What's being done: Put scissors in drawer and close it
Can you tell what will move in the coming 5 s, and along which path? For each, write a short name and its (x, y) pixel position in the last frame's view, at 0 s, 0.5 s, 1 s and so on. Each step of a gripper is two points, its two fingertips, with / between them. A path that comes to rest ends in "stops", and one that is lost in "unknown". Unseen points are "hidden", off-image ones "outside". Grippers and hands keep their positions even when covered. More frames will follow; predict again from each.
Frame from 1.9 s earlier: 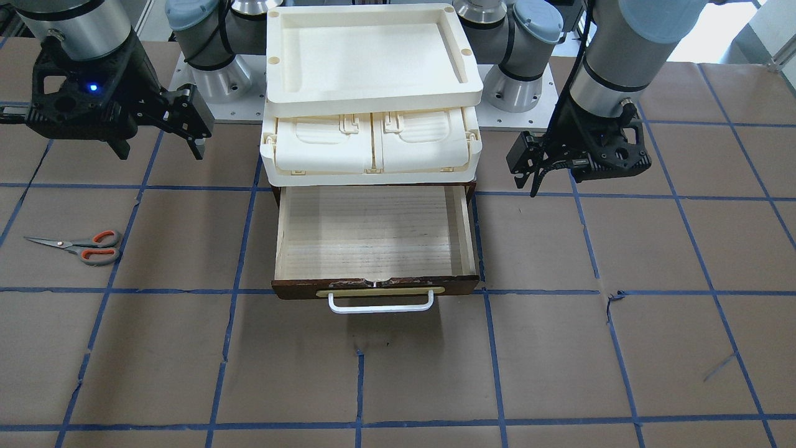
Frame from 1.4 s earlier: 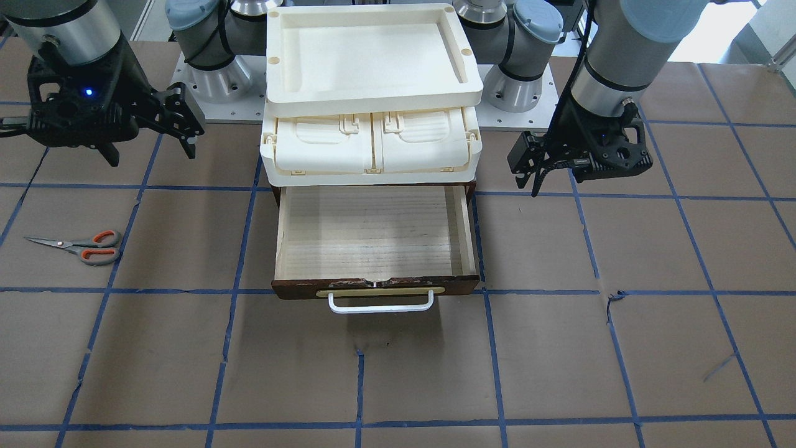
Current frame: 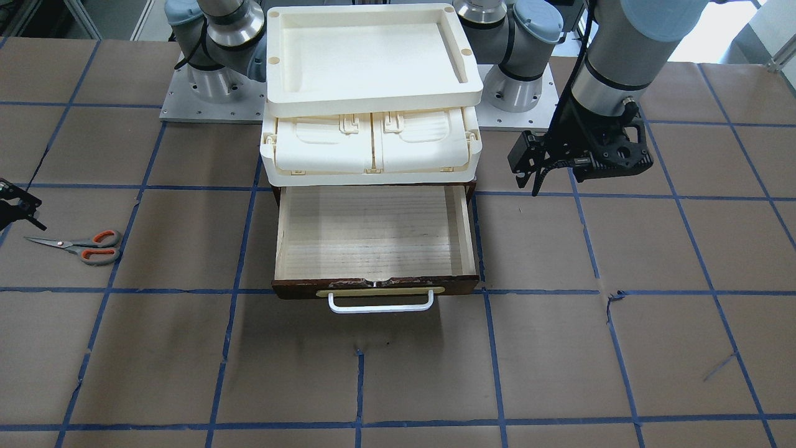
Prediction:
scissors with orange and grey handles: (82, 246) (82, 246) (82, 246) (82, 246) (82, 246) (82, 246) (82, 246) (82, 242) (59, 244) (81, 242) (177, 234)
robot's right gripper: (42, 228)/outside (53, 240)/(18, 281) (73, 235)/(46, 271) (78, 233)/(56, 268) (84, 228)/(65, 264) (82, 226)/(64, 260) (84, 229)/(70, 257) (79, 238)/(72, 251) (50, 238)/(40, 250) (62, 233)/(49, 248) (166, 215)/(158, 232)

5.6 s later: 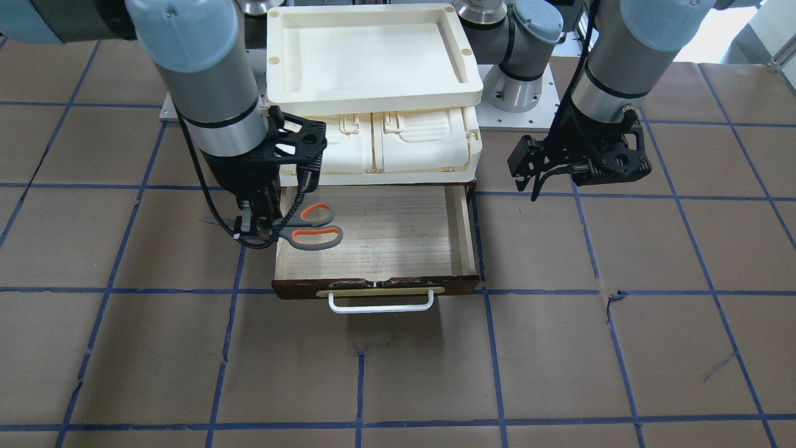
scissors with orange and grey handles: (285, 225) (319, 229) (354, 233) (380, 237) (379, 238) (378, 239) (382, 243) (387, 248) stops
robot's right gripper: (285, 222)/(282, 239) (344, 226)/(343, 242) (361, 227)/(361, 243) (375, 232)/(374, 247) (374, 233)/(374, 248) (372, 232)/(372, 247) (377, 238)/(376, 252) (382, 243)/(381, 258) (382, 241)/(381, 256) (384, 239)/(383, 255) (383, 221)/(381, 264)

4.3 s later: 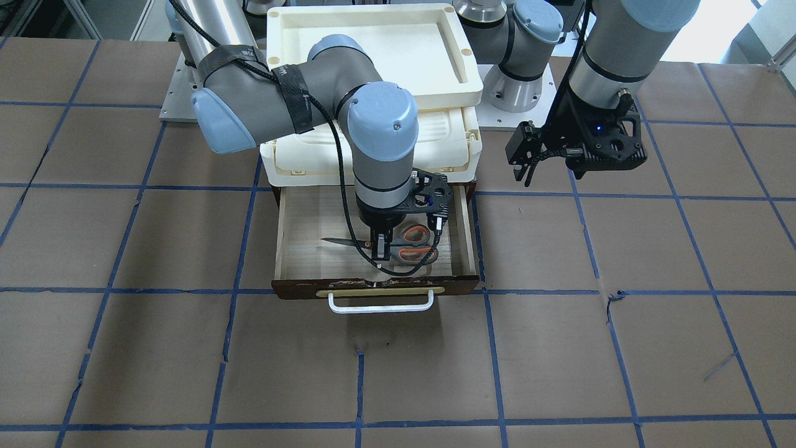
wooden drawer with white handle: (376, 243) (376, 243) (376, 243) (376, 243) (376, 243) (376, 243) (376, 243) (376, 242) (377, 242) (377, 237) (377, 224)
robot's left gripper: (574, 175)/(520, 177) (574, 175)/(519, 177) (573, 175)/(519, 177) (590, 180)/(533, 183) (594, 257)/(535, 260) (556, 324)/(504, 327) (528, 311)/(480, 314) (517, 302)/(470, 305) (509, 289)/(464, 292) (507, 274)/(462, 278) (504, 259)/(460, 264)
robot's right gripper: (384, 240)/(383, 254) (384, 230)/(383, 261) (369, 214)/(361, 260) (303, 201)/(268, 246) (211, 161)/(144, 189) (176, 139)/(104, 143) (202, 129)/(136, 125) (206, 130)/(140, 124) (197, 126)/(128, 123) stops

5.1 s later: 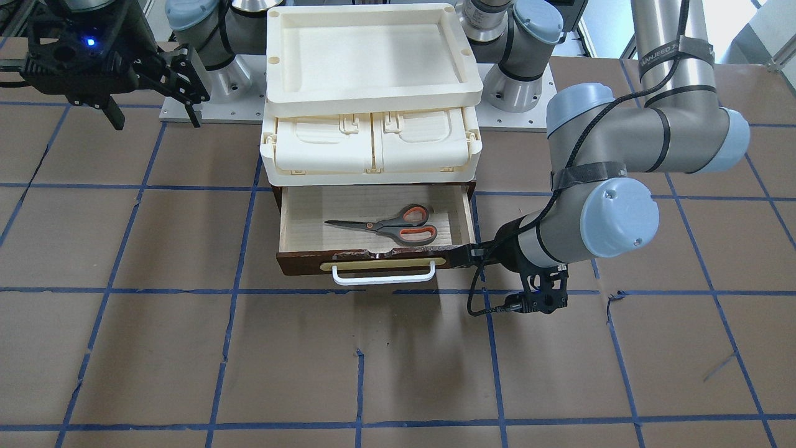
scissors with orange and grey handles: (389, 225) (389, 213) (388, 201) (387, 194) hidden hidden hidden hidden hidden hidden hidden
wooden drawer with white handle: (377, 220) (376, 209) (376, 197) (376, 188) (375, 182) (375, 178) stops
robot's left gripper: (500, 255)/(457, 261) (492, 241)/(450, 248) (491, 223)/(449, 231) (487, 207)/(446, 216) (485, 191)/(444, 204) (485, 186)/(444, 199) (489, 206)/(447, 216) (540, 232)/(487, 233) (581, 195)/(522, 197) (585, 176)/(526, 178) (578, 175)/(520, 177)

